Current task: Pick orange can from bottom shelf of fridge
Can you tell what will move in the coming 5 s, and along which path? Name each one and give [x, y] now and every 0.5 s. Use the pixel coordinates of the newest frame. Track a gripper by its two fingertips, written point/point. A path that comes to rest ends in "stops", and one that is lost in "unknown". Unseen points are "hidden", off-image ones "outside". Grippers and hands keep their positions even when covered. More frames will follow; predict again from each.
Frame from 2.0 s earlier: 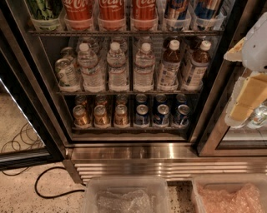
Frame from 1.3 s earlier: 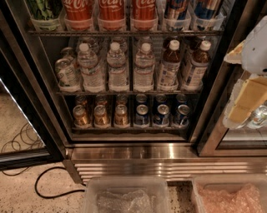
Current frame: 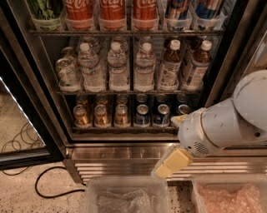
robot gripper: [154, 176]/[171, 119] [152, 176]/[171, 119] [139, 181]/[165, 125] [123, 185]/[154, 134] [106, 188]/[135, 141] [89, 190]/[117, 147] [77, 188]/[106, 151] [76, 177]/[109, 146] [76, 172]/[111, 144] [75, 167]/[110, 141] [76, 154]/[112, 131]

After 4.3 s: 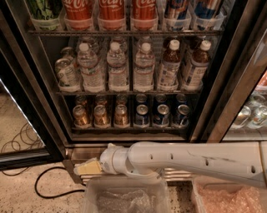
robot gripper: [75, 171]/[110, 144] [76, 158]/[111, 134] [76, 145]/[113, 124] [79, 137]/[115, 119] [84, 138]/[121, 124] [80, 137]/[118, 121] [74, 138]/[111, 118] [74, 138]/[111, 118] [75, 137]/[108, 120] [77, 134]/[104, 121] [82, 129]/[101, 121]

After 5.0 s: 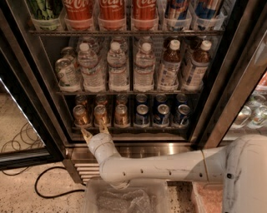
robot gripper: [82, 129]/[101, 121] [85, 128]/[103, 121] [88, 127]/[104, 120] [90, 127]/[106, 121] [90, 127]/[106, 121] [92, 122]/[107, 117] [93, 119]/[109, 115] [92, 119]/[110, 115] [92, 118]/[110, 115] [92, 116]/[110, 113] [91, 114]/[109, 111]

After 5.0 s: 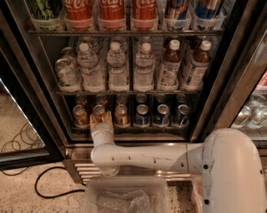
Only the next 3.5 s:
orange can: [100, 115] [100, 114] [99, 113] [98, 111] [98, 109] [99, 109] [101, 111] [102, 113]
robot gripper: [91, 114]/[109, 111] [91, 113]/[108, 110] [90, 112]/[108, 109] [89, 111]/[107, 107] [89, 109]/[107, 105] [89, 109]/[107, 105] [90, 112]/[109, 106] [91, 114]/[111, 107]

